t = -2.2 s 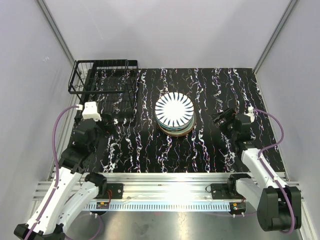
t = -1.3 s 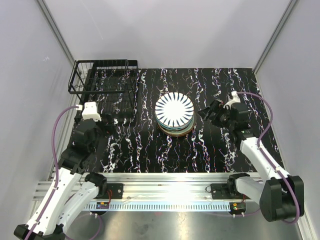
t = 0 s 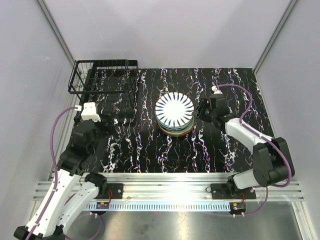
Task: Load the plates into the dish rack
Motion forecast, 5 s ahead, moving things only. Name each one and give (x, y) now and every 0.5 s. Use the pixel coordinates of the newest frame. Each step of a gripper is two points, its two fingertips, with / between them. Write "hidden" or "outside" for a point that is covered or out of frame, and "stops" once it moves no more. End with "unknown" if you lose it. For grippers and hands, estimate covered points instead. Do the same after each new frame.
robot's left gripper: (94, 122)/(113, 120) (94, 122)/(113, 121) (94, 122)/(113, 120) (94, 122)/(113, 120) (94, 122)/(113, 120) (98, 122)/(117, 121) (122, 122)/(136, 120) (138, 128)/(149, 124) (140, 128)/(152, 124) (140, 127)/(151, 124) (142, 129)/(154, 125)
robot's right gripper: (192, 113)/(199, 115) (190, 110)/(197, 112) (194, 110)/(195, 110) (194, 110)/(195, 111) (195, 110)/(195, 110) (196, 111)/(196, 111) (196, 114)/(196, 114) (193, 116)/(194, 116) (192, 117)/(198, 119) (193, 118)/(195, 119) (193, 118)/(193, 118)

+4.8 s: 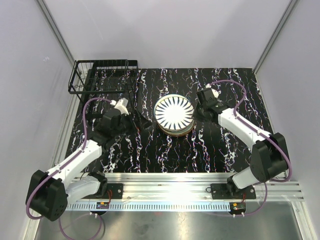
white plate with blue radial stripes: (174, 113) (174, 117) (174, 119) (174, 120) (173, 120) (172, 119) (172, 116) (158, 99) (130, 81) (98, 65) (80, 61)
robot's left gripper: (140, 127)/(152, 124) (146, 128)/(158, 125) (154, 129)/(166, 125) (157, 127)/(166, 124) (158, 127)/(162, 125) (158, 122)/(160, 121) (158, 116)/(160, 116) (149, 100)/(150, 99) (113, 79)/(115, 79) (85, 59)/(87, 59) (64, 55)/(67, 55)
robot's right gripper: (194, 117)/(194, 117) (193, 121)/(193, 121) (192, 123)/(192, 123) (190, 125)/(190, 125) (191, 126)/(191, 126) (190, 126)/(190, 126) (187, 124)/(190, 126) (186, 118)/(193, 122) (189, 111)/(198, 113) (190, 101)/(199, 102) (186, 104)/(195, 104)

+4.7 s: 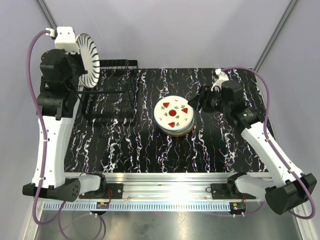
white plate with blue radial stripes: (87, 61) (76, 61) (71, 61) (70, 62) (70, 63) (71, 66) stops
robot's left gripper: (75, 56)/(77, 56) (63, 55)/(65, 55) (57, 50)/(59, 51) (62, 52)/(64, 52) (61, 53)/(63, 54) (63, 56)/(65, 57) (63, 57)/(65, 58) (65, 59)/(67, 60) (58, 56)/(64, 57) (48, 53)/(64, 55) (35, 46)/(61, 46)
robot's right gripper: (189, 102)/(198, 103) (186, 106)/(195, 106) (183, 109)/(192, 109) (182, 110)/(190, 110) (182, 111)/(190, 111) (181, 112)/(189, 112) stops

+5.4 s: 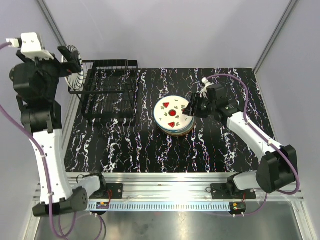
robot's left gripper: (52, 53)/(77, 51) (109, 83)/(127, 86) (119, 101)/(137, 107) (116, 100)/(134, 104) (116, 100)/(134, 104) (116, 101)/(134, 105) (117, 102)/(135, 107) (118, 103)/(135, 108) stops
robot's right gripper: (184, 112)/(191, 113) (191, 114)/(198, 117) (188, 114)/(194, 118) (190, 115)/(195, 117) (193, 117)/(194, 117) (195, 116)/(196, 117) (197, 117)/(198, 117) (195, 118)/(198, 119) (195, 118)/(198, 120) (197, 118)/(198, 118) (197, 117)/(197, 117)

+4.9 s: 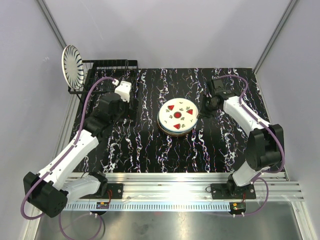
white plate with watermelon pattern: (178, 116) (173, 115) (173, 116) (173, 117) (172, 117) (171, 117) (171, 116) (169, 108) (161, 88) (114, 67) (87, 62)
robot's left gripper: (118, 103)/(136, 109) (129, 107)/(145, 111) (139, 115)/(154, 115) (148, 123)/(160, 120) (154, 124)/(164, 120) (156, 124)/(159, 122) (156, 120)/(157, 119) (157, 114)/(157, 113) (146, 88)/(147, 87) (100, 70)/(100, 70) (73, 64)/(74, 64)
robot's right gripper: (198, 117)/(198, 117) (193, 116)/(193, 116) (192, 119)/(192, 119) (192, 121)/(192, 121) (190, 122)/(190, 122) (189, 122)/(189, 122) (188, 123)/(188, 123) (186, 120)/(188, 121) (187, 114)/(190, 117) stops

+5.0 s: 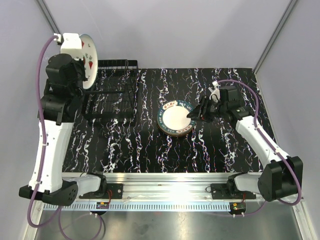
white plate with watermelon pattern: (86, 61) (78, 58) (75, 60) (76, 66) stops
robot's left gripper: (73, 64)/(74, 64) (66, 59)/(66, 59) (60, 61)/(61, 61) (65, 67)/(65, 67) (66, 67)/(66, 67) (67, 67)/(67, 67) (67, 67)/(68, 67) (67, 67)/(68, 67) (68, 67)/(70, 67) (59, 61)/(67, 62) (46, 55)/(65, 53)

